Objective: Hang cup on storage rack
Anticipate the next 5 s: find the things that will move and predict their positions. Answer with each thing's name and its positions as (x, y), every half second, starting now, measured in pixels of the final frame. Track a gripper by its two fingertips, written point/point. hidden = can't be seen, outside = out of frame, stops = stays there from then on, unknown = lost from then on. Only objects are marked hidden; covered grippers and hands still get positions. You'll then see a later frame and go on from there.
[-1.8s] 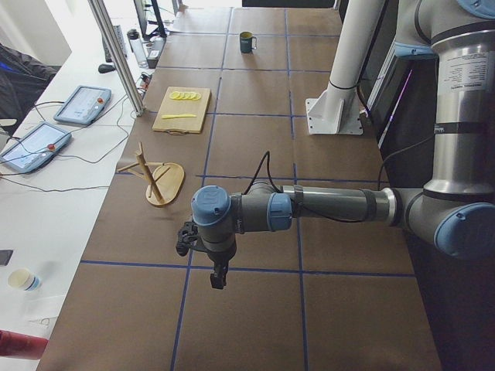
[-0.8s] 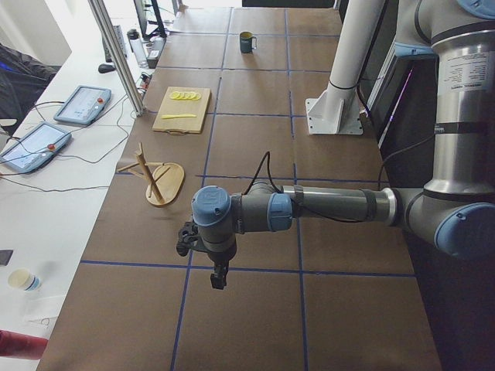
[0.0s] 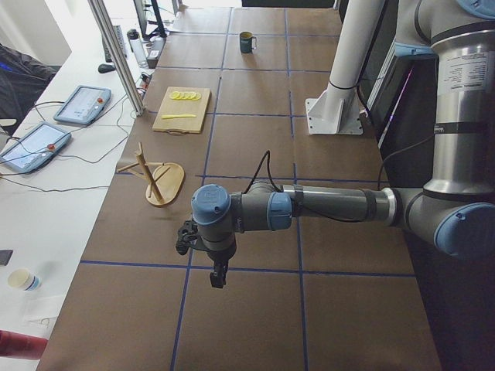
dark teal mug: (247, 43) (247, 43) (247, 43) (247, 43) (247, 43) (247, 43) (243, 37) (238, 32) (233, 26) (232, 46) (235, 70)
robot's right gripper: (244, 1)/outside (242, 4)/outside (242, 17)/(242, 11) (245, 28)/(245, 23) (247, 35)/(247, 29) (248, 38)/(248, 32) (249, 38)/(249, 35) (245, 30)/(245, 30) (235, 21)/(235, 20) (232, 36)/(232, 36) (241, 66)/(242, 65)

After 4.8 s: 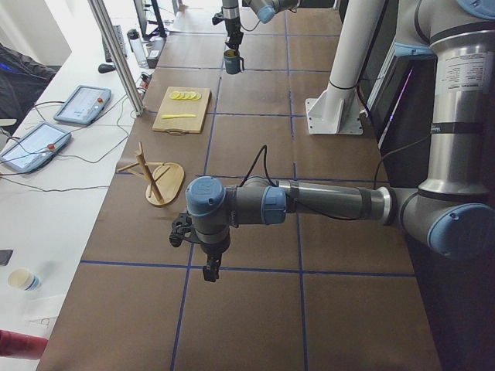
dark teal mug: (233, 62) (239, 83) (240, 97) (239, 103) (240, 104) (242, 106) (243, 107) (243, 107) (243, 107) hidden hidden
robot's left gripper: (216, 277)/(224, 248) (216, 277)/(224, 249) (216, 277)/(225, 249) (216, 277)/(225, 249) (216, 277)/(225, 249) (216, 277)/(225, 249) (215, 276)/(224, 247) (213, 264)/(223, 237) (215, 226)/(227, 204) (225, 172)/(239, 155) (230, 132)/(245, 118)
robot's right gripper: (237, 55)/(237, 55) (247, 81)/(247, 80) (246, 96)/(247, 96) (247, 99)/(247, 99) (247, 101)/(248, 100) (249, 102)/(251, 101) (242, 101)/(256, 97) (229, 81)/(245, 79) (224, 62)/(239, 60) (221, 52)/(232, 48) (223, 43)/(229, 35)

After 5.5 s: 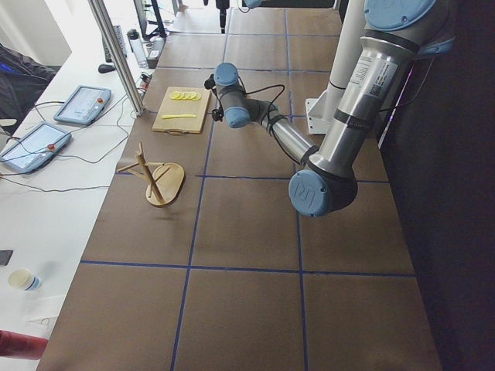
dark teal mug: hidden (243, 107) (243, 107) (242, 106) (242, 106) (239, 102) (234, 94) (222, 88) (198, 92) (178, 94) (161, 101)
robot's left gripper: (220, 121)/(237, 110) (226, 122)/(242, 115) (238, 120)/(254, 113) (240, 117)/(256, 110) (239, 117)/(253, 111) (244, 114)/(248, 111) (243, 102)/(246, 100) (227, 99)/(230, 96) (208, 103)/(210, 99) (192, 101)/(192, 96) (172, 104)/(170, 99)
robot's right gripper: (225, 33)/(225, 25) (230, 26)/(227, 18) (233, 25)/(231, 17) (233, 25)/(231, 17) (233, 24)/(231, 17) (232, 24)/(230, 17) (232, 24)/(230, 17) (231, 22)/(230, 16) (230, 19)/(228, 13) stops

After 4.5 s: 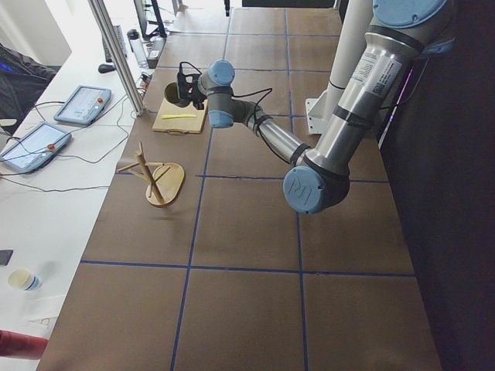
dark teal mug: (177, 94) (160, 102) (149, 109) (154, 115) (151, 123) (146, 128) (142, 129) (139, 130) (139, 134) (141, 136) (143, 139)
robot's left gripper: (191, 101)/(191, 96) (171, 104)/(170, 99) (161, 108)/(159, 103) (167, 112)/(166, 108) (166, 120)/(164, 117) (155, 124)/(153, 121) (152, 124)/(150, 120) (151, 124)/(148, 121) (151, 128)/(148, 126) (153, 129)/(150, 127) (154, 131)/(151, 130)

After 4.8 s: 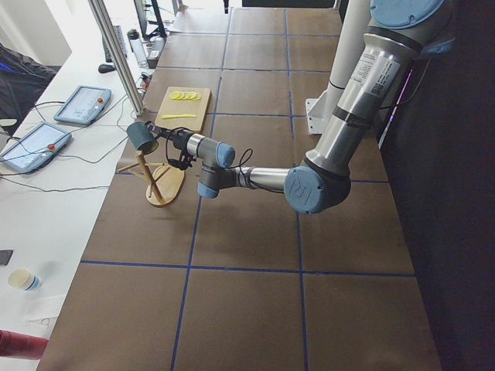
dark teal mug: (143, 138) (144, 141) (145, 145) (145, 149) (140, 152) stops
robot's left gripper: (154, 130)/(150, 128) (155, 134)/(151, 133) (156, 140)/(153, 139) (157, 141)/(152, 139) (163, 142)/(149, 139) (166, 144)/(150, 141) (180, 149)/(165, 145) (184, 160)/(166, 151) (188, 192)/(172, 172) (201, 216)/(191, 190) (212, 237)/(209, 210)

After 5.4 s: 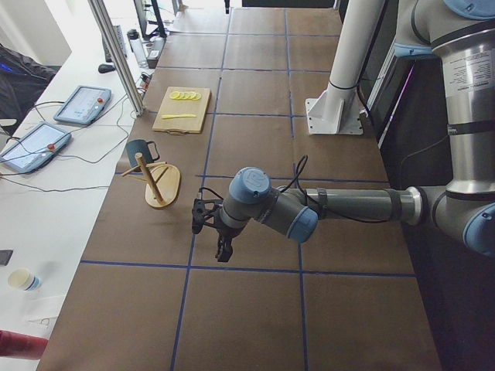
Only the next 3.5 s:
robot's left gripper: (218, 256)/(219, 228) (231, 273)/(235, 245) (235, 271)/(240, 243) (231, 274)/(237, 246) stops
robot's right gripper: (229, 15)/(228, 8) (230, 15)/(229, 8) (232, 14)/(231, 8) (239, 11)/(239, 5) (249, 8)/(248, 3) (251, 5)/outside (251, 2)/outside outside

